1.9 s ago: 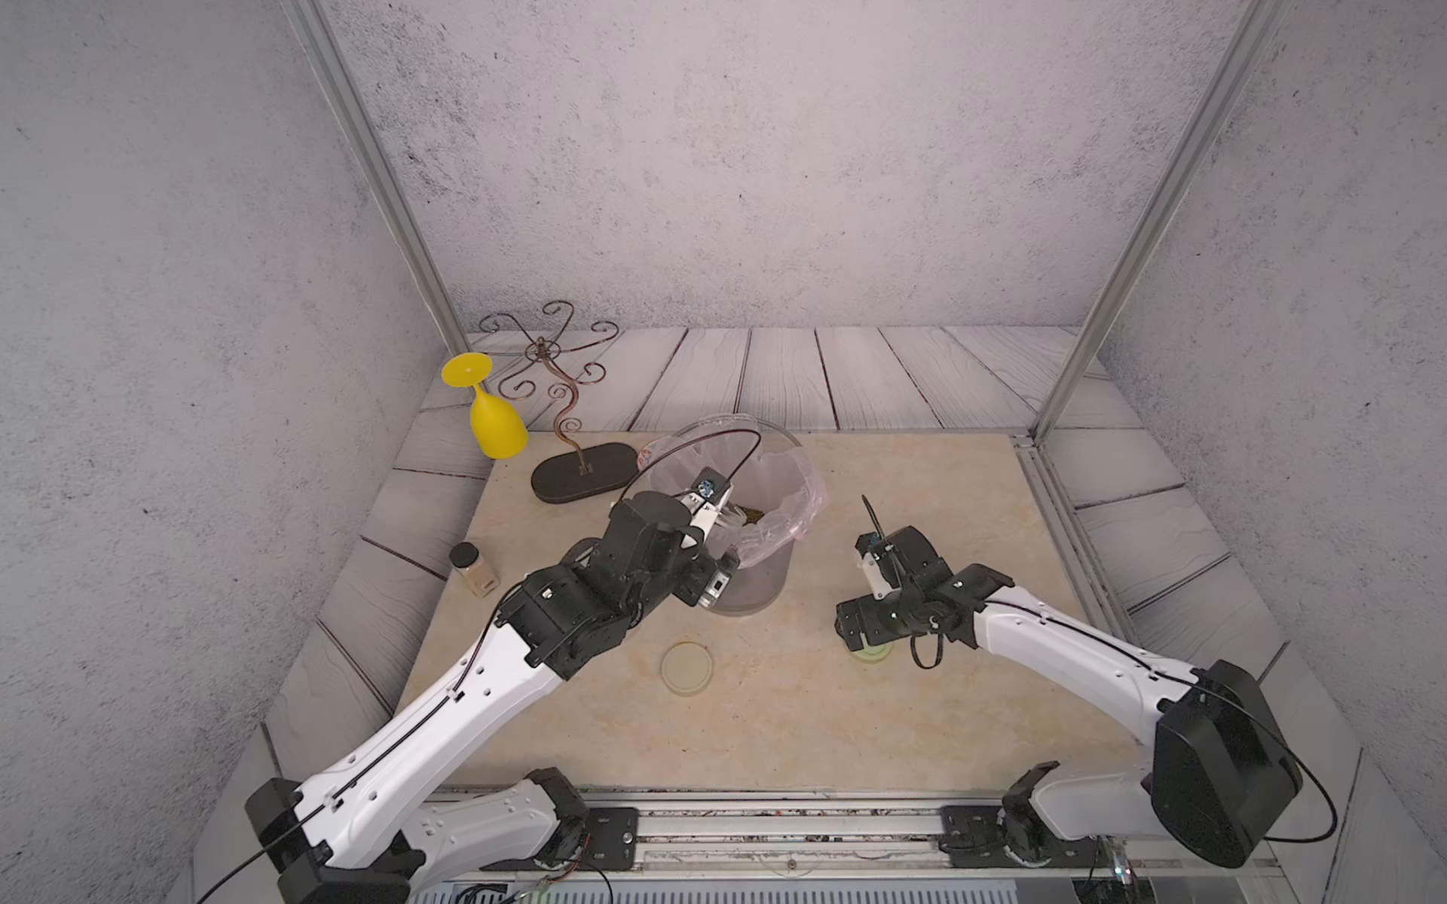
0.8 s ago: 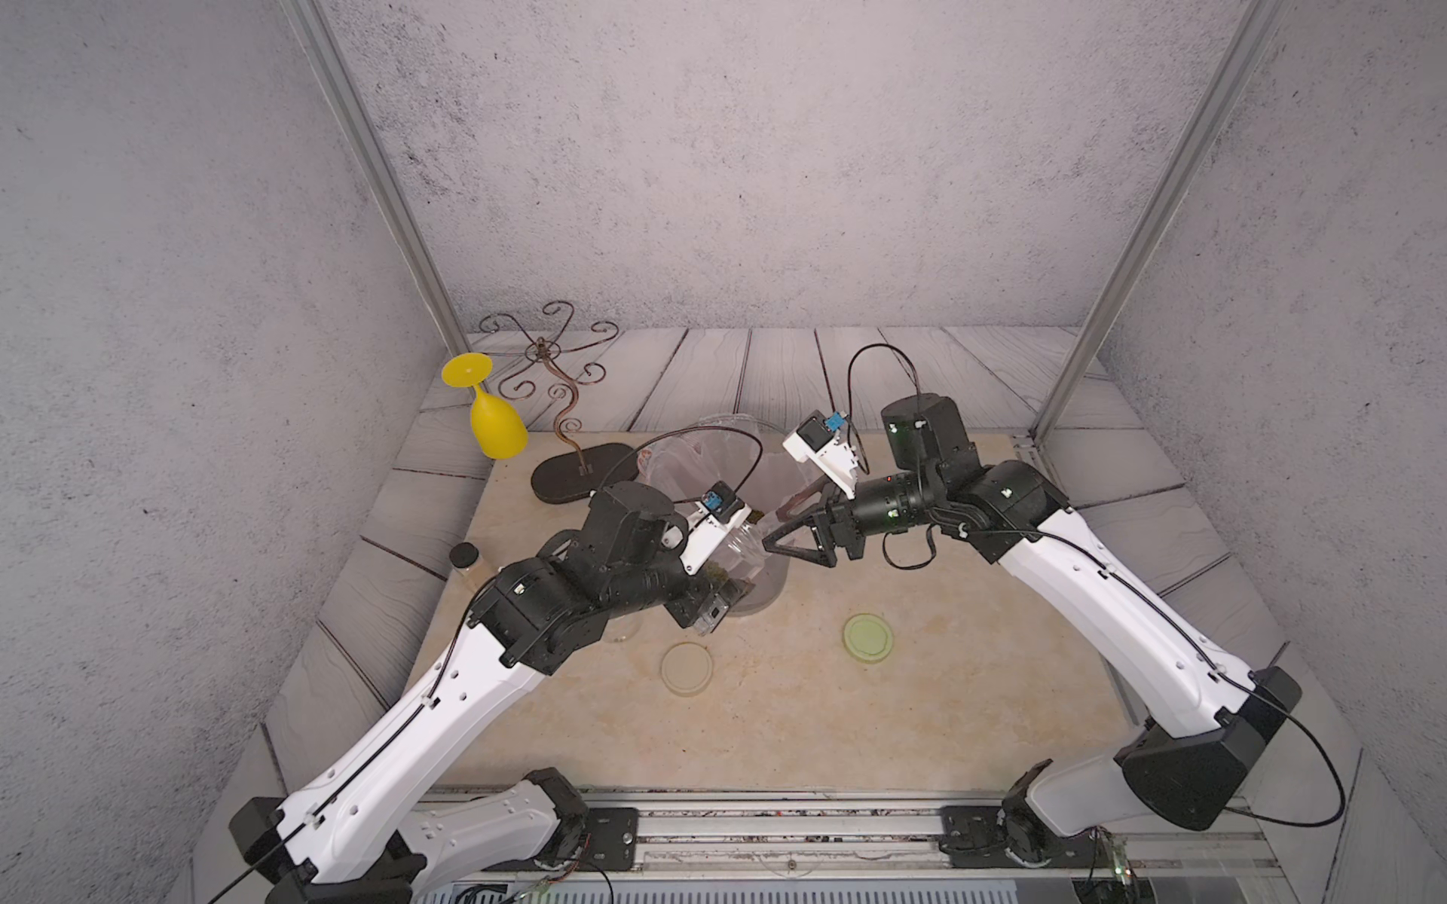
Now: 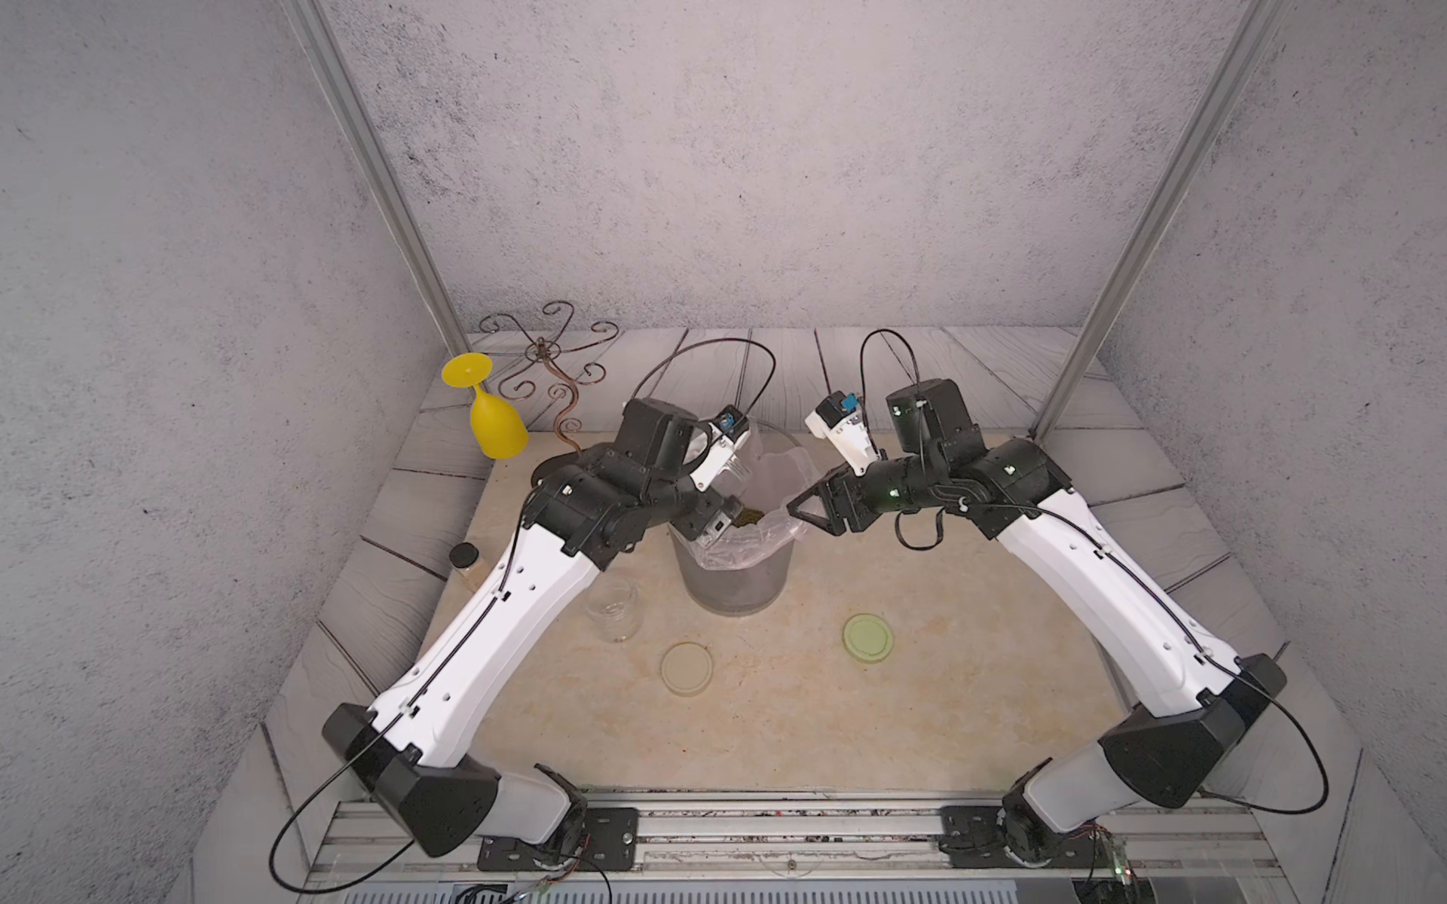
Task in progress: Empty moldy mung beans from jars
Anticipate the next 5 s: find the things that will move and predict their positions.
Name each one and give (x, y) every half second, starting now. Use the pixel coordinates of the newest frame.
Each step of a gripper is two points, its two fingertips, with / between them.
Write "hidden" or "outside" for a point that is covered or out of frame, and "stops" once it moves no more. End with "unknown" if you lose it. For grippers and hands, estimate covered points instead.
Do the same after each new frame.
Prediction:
clear glass jar: (732, 481) (731, 472) (729, 462) (723, 454) (716, 452) stops
robot's left gripper: (689, 462)/(734, 505) (682, 442)/(712, 490) (700, 442)/(706, 495) (709, 439)/(694, 486) (716, 429)/(695, 474) (720, 421)/(697, 466) (727, 410)/(701, 453) (723, 405)/(693, 446) (708, 370)/(682, 416) (705, 357)/(675, 402) (710, 369)/(704, 425)
robot's right gripper: (788, 511)/(816, 490) (829, 552)/(860, 531) (832, 571)/(863, 551) (838, 583)/(869, 561) (843, 589)/(874, 566) (845, 590)/(876, 567) (857, 597)/(887, 572) (859, 597)/(889, 571) (855, 599)/(884, 573) (832, 588)/(858, 563) (831, 584)/(856, 558)

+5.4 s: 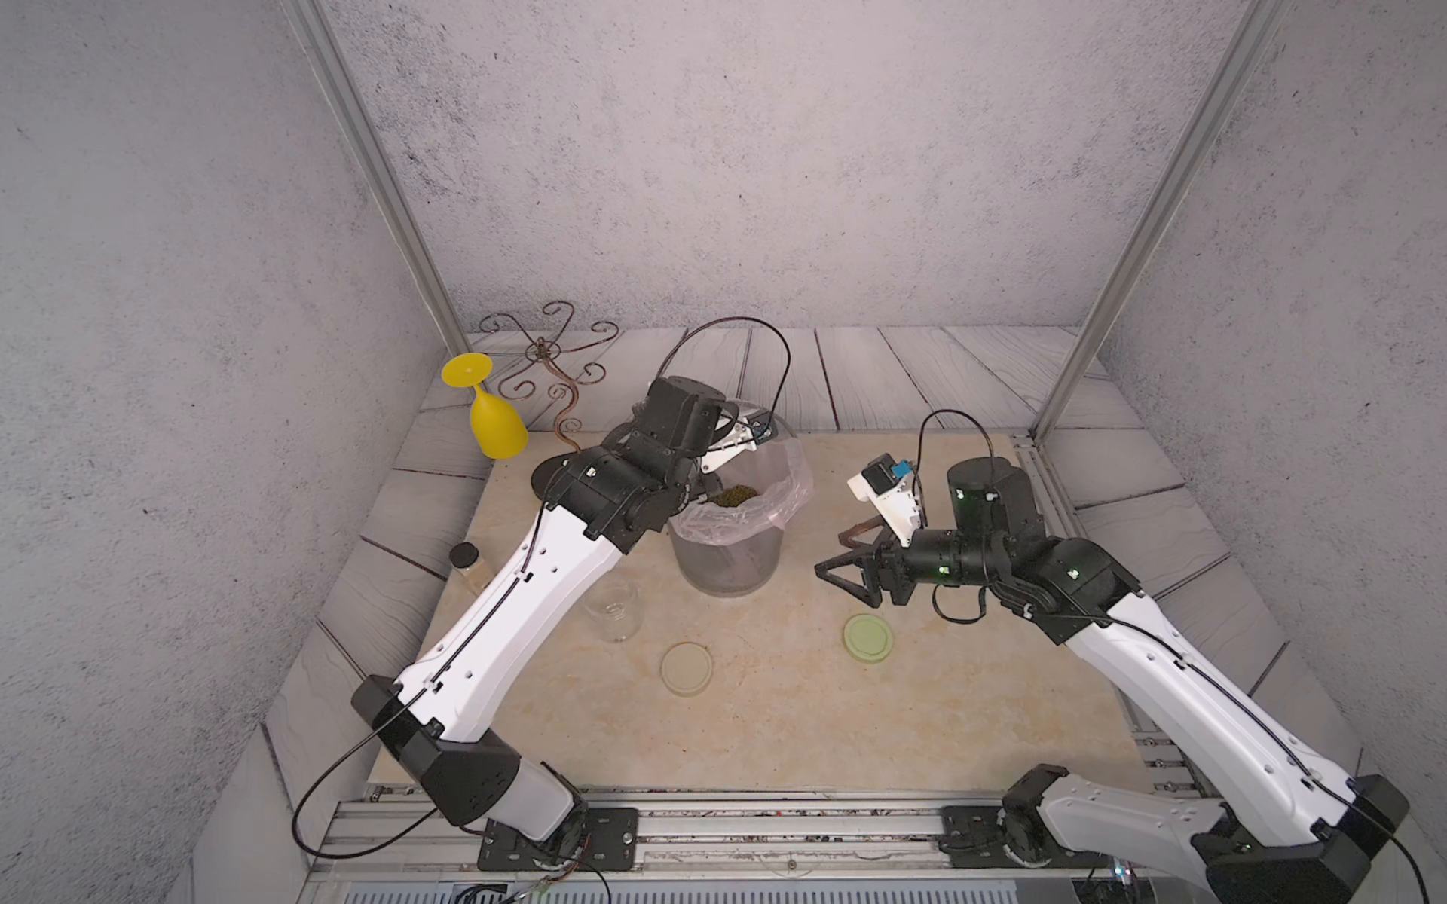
clear glass jar: (715, 447) (719, 470) stops
robot's left gripper: (676, 405)/(698, 465) (682, 447)/(709, 506) (691, 442)/(723, 501) (701, 452)/(731, 511) stops
robot's right gripper: (817, 569)/(840, 540) (779, 507)/(791, 480) (755, 482)/(758, 461) (747, 479)/(745, 458) (746, 493)/(739, 473) (762, 502)/(753, 473) (764, 541)/(751, 491) (761, 532)/(758, 475) (760, 494)/(760, 430) (745, 492)/(740, 451) (733, 491)/(730, 473)

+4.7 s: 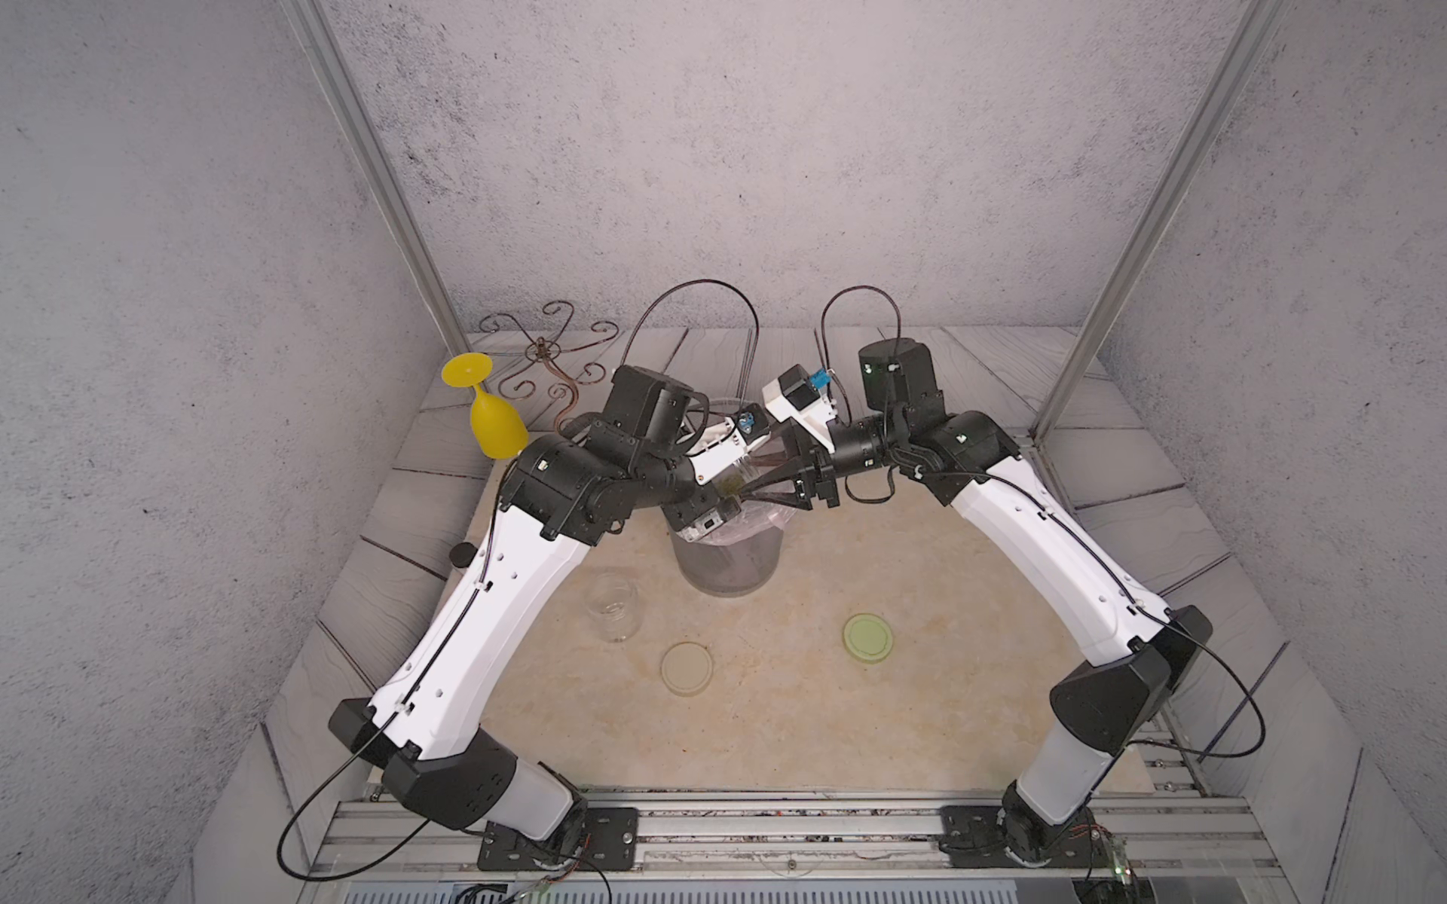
clear glass jar: (728, 475) (728, 477) (726, 475) (731, 462) (732, 454) (731, 450) (730, 446) (734, 409) (728, 400) stops
robot's left gripper: (703, 446)/(736, 504) (703, 448)/(734, 508) (703, 445)/(734, 504) (714, 429)/(745, 481) (708, 409)/(747, 466) (682, 412)/(730, 467) (625, 418)/(684, 395) (679, 449)/(697, 396) (700, 439)/(709, 382) (716, 426)/(717, 368) (721, 423)/(719, 371)
robot's right gripper: (739, 494)/(734, 463) (733, 489)/(730, 480) (732, 479)/(730, 471) (742, 453)/(740, 448) (741, 439)/(741, 436) (745, 424)/(746, 422) (739, 437)/(740, 435) (749, 416)/(750, 413) (743, 408)/(744, 405) (733, 416)/(734, 412) (728, 428)/(729, 424)

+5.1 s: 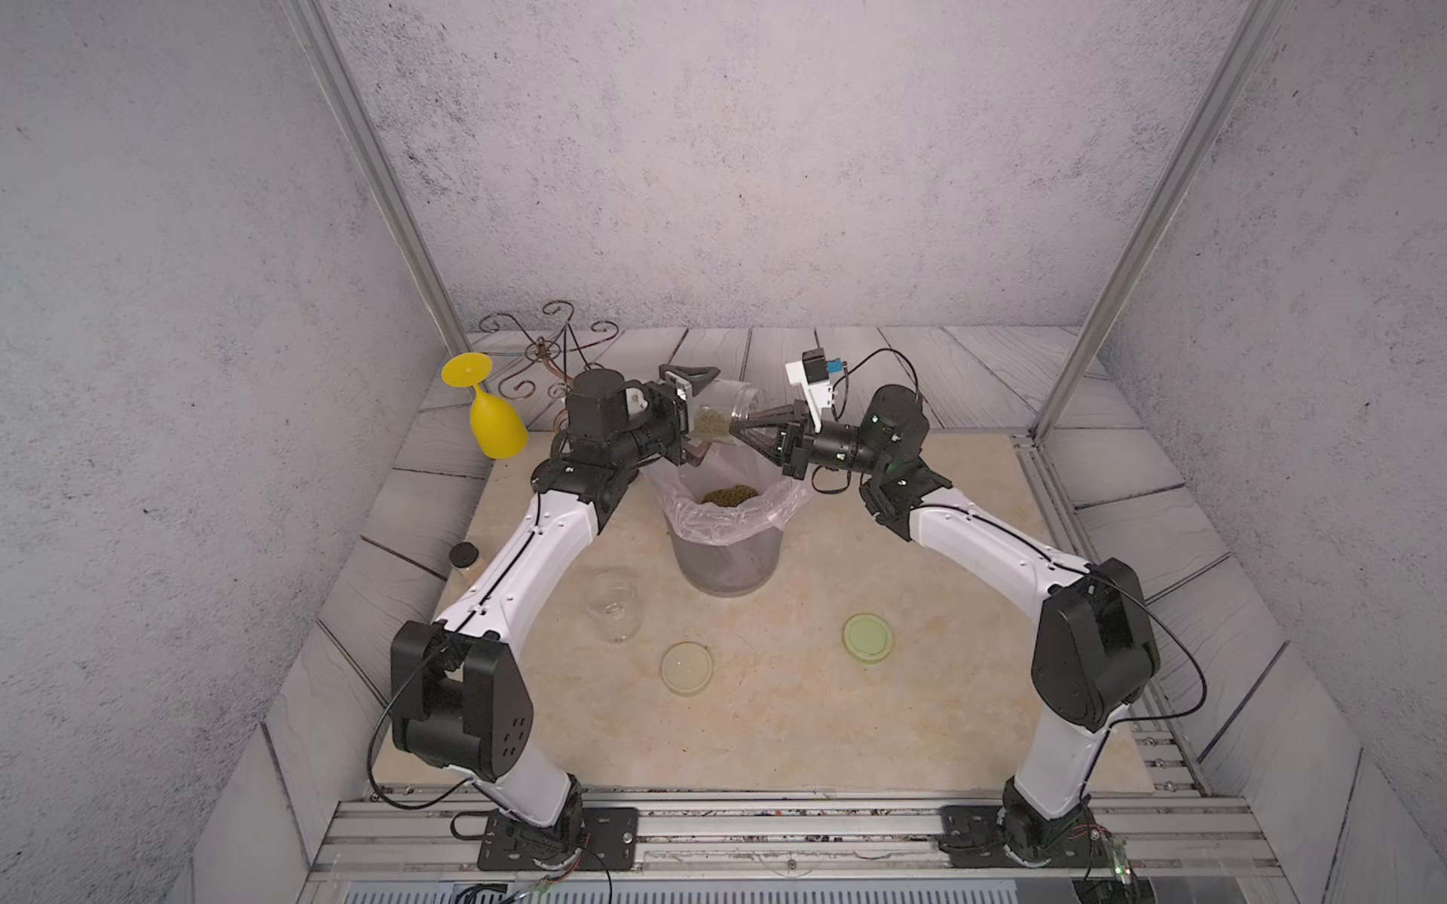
clear glass jar: (721, 409) (724, 416) (725, 424) (724, 433) (725, 441) (726, 449) (731, 456) (735, 454) (739, 454) (738, 456) (725, 452)
robot's left gripper: (721, 423)/(719, 372) (720, 427)/(724, 377) (710, 421)/(727, 378) (688, 422)/(723, 394) (696, 414)/(747, 411) (705, 415)/(760, 429) (710, 409)/(766, 429) (712, 393)/(769, 417) (708, 386)/(765, 411) (714, 383)/(770, 409) (696, 391)/(759, 408)
robot's right gripper: (728, 430)/(729, 426) (726, 449)/(731, 426) (748, 466)/(762, 429) (779, 484)/(800, 442) (796, 493)/(821, 446) (804, 502)/(831, 454) stops

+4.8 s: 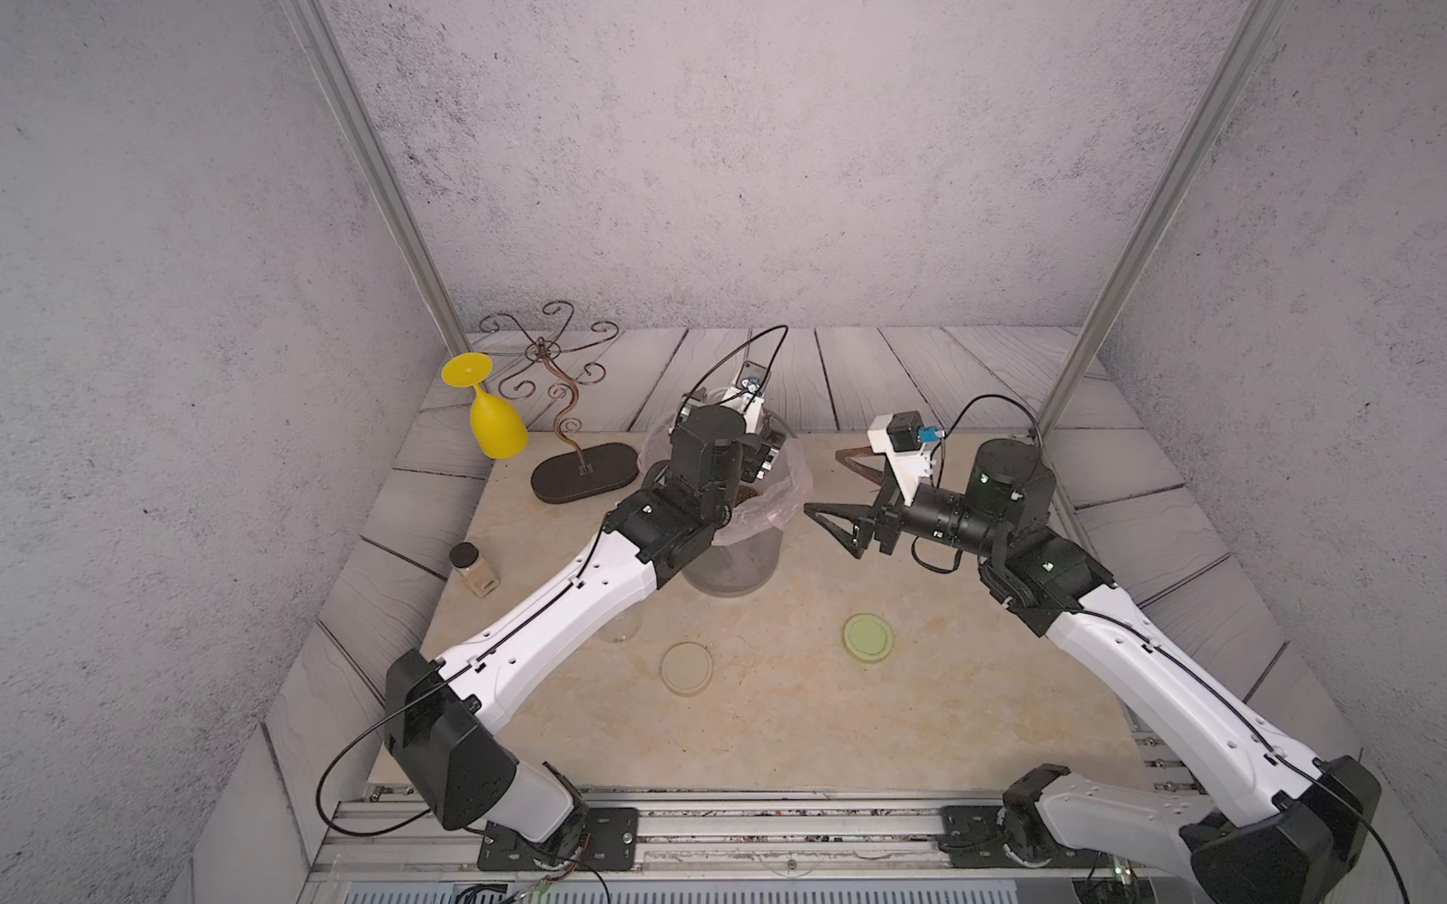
clear glass jar: (737, 457) (708, 445) (709, 454) (715, 450) (704, 431) (699, 426) stops
robot's left gripper: (706, 393)/(766, 416) (667, 391)/(730, 396) (668, 419)/(727, 411) (670, 418)/(723, 402) (663, 407)/(707, 382) (653, 400)/(697, 373) (656, 399)/(701, 375) (658, 390)/(700, 368) (659, 377)/(696, 356) (657, 369)/(692, 352) (661, 391)/(699, 375)
robot's right gripper: (807, 506)/(836, 457) (811, 510)/(840, 461) (805, 518)/(822, 470) (785, 500)/(797, 463) (750, 452)/(751, 434) (734, 443)/(727, 428) (723, 461)/(715, 449) (709, 434)/(701, 429) (707, 418)/(699, 416) (699, 416)/(695, 415) (697, 443)/(678, 442)

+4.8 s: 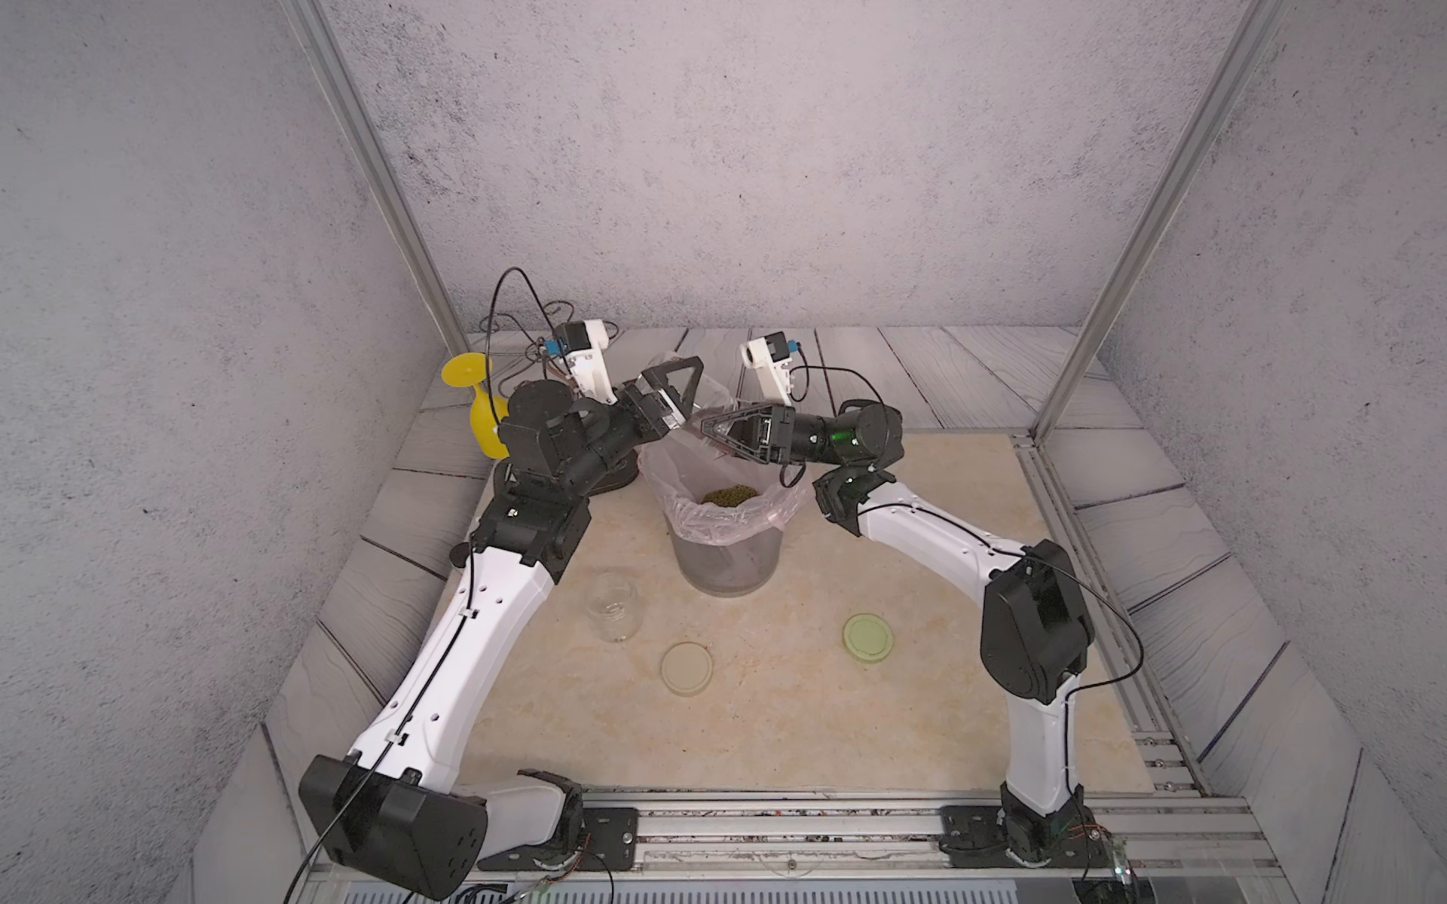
clear glass jar: (696, 416) (696, 420) (696, 409) (694, 409) (690, 420) (705, 426) (744, 443) (829, 471) (855, 518) (855, 536) (855, 538)
robot's left gripper: (660, 377)/(698, 361) (663, 386)/(701, 371) (671, 378)/(700, 359) (665, 383)/(696, 364) (650, 401)/(690, 383) (615, 398)/(656, 378) (597, 417)/(644, 400) (580, 453)/(635, 443) (588, 504)/(644, 496) (580, 528)/(638, 520) (555, 542)/(619, 530)
robot's right gripper: (701, 425)/(680, 423) (703, 431)/(683, 429) (709, 410)/(704, 408) (705, 412)/(701, 411) (698, 422)/(694, 421) (710, 428)/(708, 429) (732, 451)/(733, 452) (826, 466)/(831, 463) (843, 540)/(851, 538) (827, 535)/(833, 534) (808, 531)/(855, 524)

